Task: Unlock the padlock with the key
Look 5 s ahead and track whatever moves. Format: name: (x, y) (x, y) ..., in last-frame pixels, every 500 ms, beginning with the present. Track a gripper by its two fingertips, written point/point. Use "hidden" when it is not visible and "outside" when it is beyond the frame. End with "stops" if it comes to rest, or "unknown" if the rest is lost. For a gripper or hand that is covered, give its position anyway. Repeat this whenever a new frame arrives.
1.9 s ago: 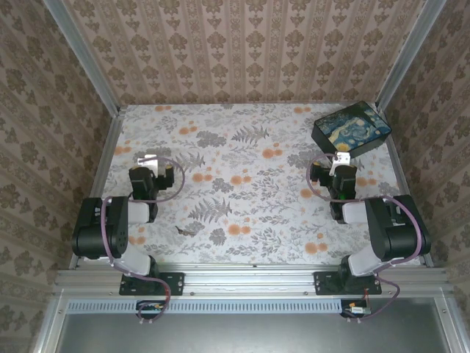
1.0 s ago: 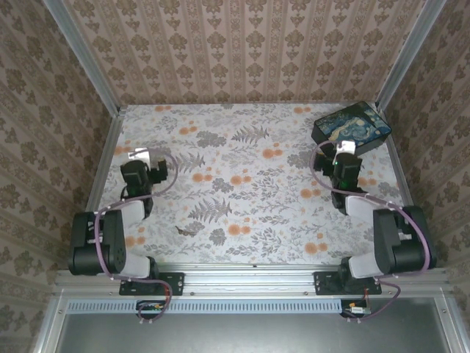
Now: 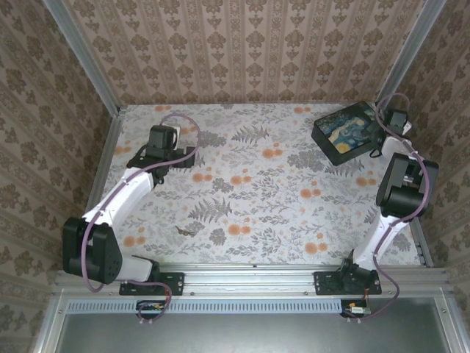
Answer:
Starry Night tin box: (351, 132) (317, 129) (264, 147) (256, 152) (278, 154) (292, 147) (288, 143) (268, 153) (258, 162) (254, 165) (253, 166)
small padlock: hidden hidden hidden hidden hidden (283, 165) (280, 164) (266, 177) (257, 187) (253, 190) (252, 191)
robot's left gripper: (161, 149)/(188, 152) (165, 148)/(191, 152) (195, 147)/(220, 150) (222, 157)/(243, 157) (259, 178)/(278, 178) (275, 151)/(292, 147) (244, 126)/(263, 124) (235, 154)/(255, 154) (226, 169)/(246, 169) (201, 170)/(225, 168) (165, 234)/(179, 228)
robot's right gripper: (371, 131)/(389, 148) (331, 122)/(344, 128) (278, 141)/(294, 139) (279, 145)/(296, 151) (284, 142)/(305, 151) (310, 157)/(330, 169) (302, 147)/(319, 157) (281, 151)/(297, 156) (272, 164)/(289, 167) (274, 156)/(294, 158) (264, 162)/(280, 162)

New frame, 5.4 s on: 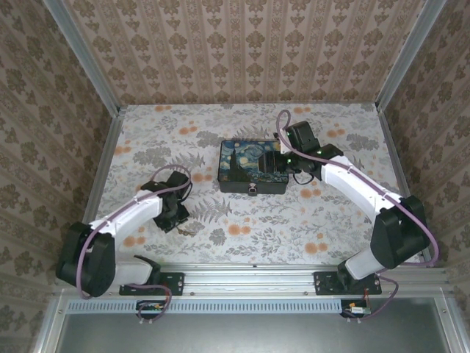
small keys on a ring: (185, 232) (181, 232) (182, 232) (184, 232) hidden (216, 185) (216, 186) (214, 206) (213, 211) stops
robot's left gripper: (171, 227)/(179, 222) (174, 230)/(180, 227) (177, 229)/(178, 229) (179, 224)/(179, 223) (189, 198)/(190, 198) (209, 189)/(210, 188) (213, 187)/(213, 186) (213, 187)/(213, 186) (206, 188)/(212, 181) (200, 189)/(208, 183) (208, 206)/(216, 203)
robot's right gripper: (260, 165)/(276, 165) (258, 166)/(273, 166) (255, 167)/(270, 166) (247, 173)/(261, 171) (221, 197)/(230, 191) (213, 197)/(217, 192) (214, 196)/(217, 193) (216, 192)/(216, 191) (223, 190)/(223, 190) (233, 186)/(235, 185) (236, 188)/(239, 187)

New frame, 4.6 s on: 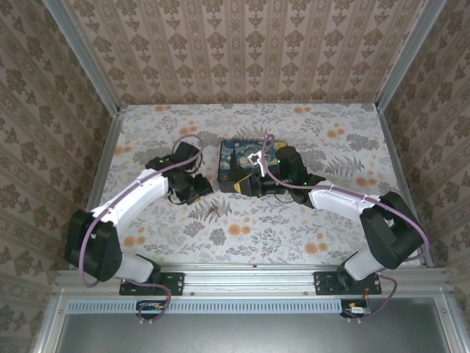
small keys on a ring: (213, 211) (213, 211) (212, 211) (212, 210) (214, 202) (223, 181) (227, 170) (230, 163) (232, 156) stops
robot's left gripper: (200, 198)/(209, 193) (209, 204)/(217, 201) (211, 205)/(214, 204) (214, 205)/(215, 205) (212, 198)/(213, 198) (223, 167)/(224, 167) (229, 151)/(229, 151) (230, 147)/(230, 147) stops
robot's right gripper: (235, 187)/(237, 185) (236, 188)/(239, 187) (238, 188)/(241, 187) (238, 190)/(241, 188) (236, 195)/(238, 193) (232, 185)/(236, 187) (241, 156)/(242, 160) (239, 154)/(240, 158) (238, 153)/(238, 156) (236, 149)/(235, 152) (234, 149)/(234, 149)

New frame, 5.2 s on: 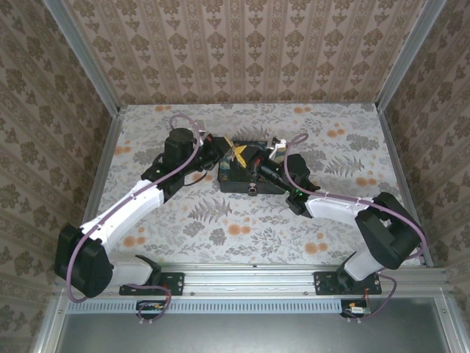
small keys on a ring: (233, 154) (250, 162) (247, 180) (248, 181) (249, 182) (249, 181) (250, 178) (250, 172) (248, 163) (245, 162) (243, 161)
robot's left gripper: (230, 144)/(231, 143) (216, 152)/(222, 146) (244, 167)/(248, 166) (244, 174)/(247, 174) (245, 175)/(246, 175) (243, 176)/(245, 176) (245, 175)/(245, 175) (246, 169)/(247, 169) (244, 161)/(244, 161) (241, 159)/(241, 159) (241, 158)/(241, 158)
robot's right gripper: (236, 150)/(236, 150) (253, 156)/(253, 156) (251, 180)/(252, 180) (252, 180)/(252, 180) (252, 179)/(252, 179) (252, 178)/(252, 178) (251, 176)/(252, 176) (252, 166)/(255, 167) (251, 162)/(253, 163) (248, 162)/(249, 162) (246, 161)/(247, 162)

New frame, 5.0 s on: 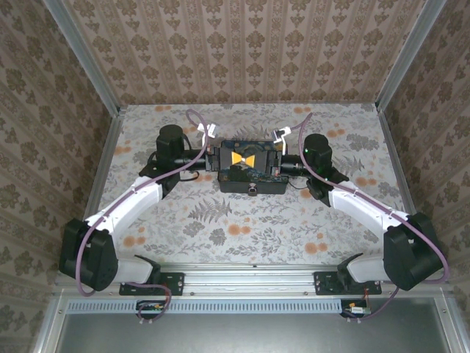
small keys on a ring: (243, 161) (244, 163) (245, 165) (243, 166) (283, 162) (312, 163) (320, 165) (312, 168) (303, 171) (311, 165) (315, 165)
robot's left gripper: (241, 158)/(241, 158) (240, 159)/(241, 158) (241, 159)/(241, 159) (236, 159)/(239, 158) (239, 179)/(247, 190) (251, 204)/(244, 216) (263, 198)/(253, 206) (239, 144)/(244, 159) (232, 193)/(246, 197) (248, 195)/(263, 196) (246, 193)/(260, 193)
robot's right gripper: (246, 161)/(247, 162) (246, 160)/(247, 161) (246, 159)/(246, 160) (247, 162)/(248, 162) (287, 157)/(288, 157) (324, 157)/(324, 157) (324, 160)/(324, 160) (301, 170)/(301, 171) (304, 165)/(304, 165) (314, 161)/(314, 161) (317, 160)/(317, 161)

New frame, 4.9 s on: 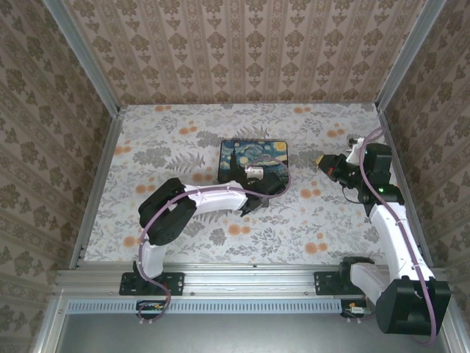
Starry Night tin box: (253, 166) (252, 164) (251, 165) (248, 179) (241, 189) (245, 183) stops
small keys on a ring: (315, 165) (314, 167) (311, 170) (314, 163) (314, 163) (314, 163) (296, 181) (280, 196) (273, 201) stops
robot's left gripper: (245, 194)/(259, 194) (247, 191)/(256, 191) (246, 192)/(253, 193) (238, 199)/(246, 200) (234, 202)/(242, 203) (239, 186)/(250, 186) (239, 168)/(253, 169) (200, 153)/(211, 152) (220, 156)/(226, 156) (217, 153)/(223, 154) (219, 162)/(225, 163)
robot's right gripper: (317, 160)/(317, 160) (316, 161)/(316, 161) (315, 163)/(316, 163) (316, 158)/(317, 158) (317, 157)/(317, 157) (317, 157)/(317, 157) (304, 164)/(305, 164) (280, 195)/(280, 195) (276, 196)/(276, 196) stops

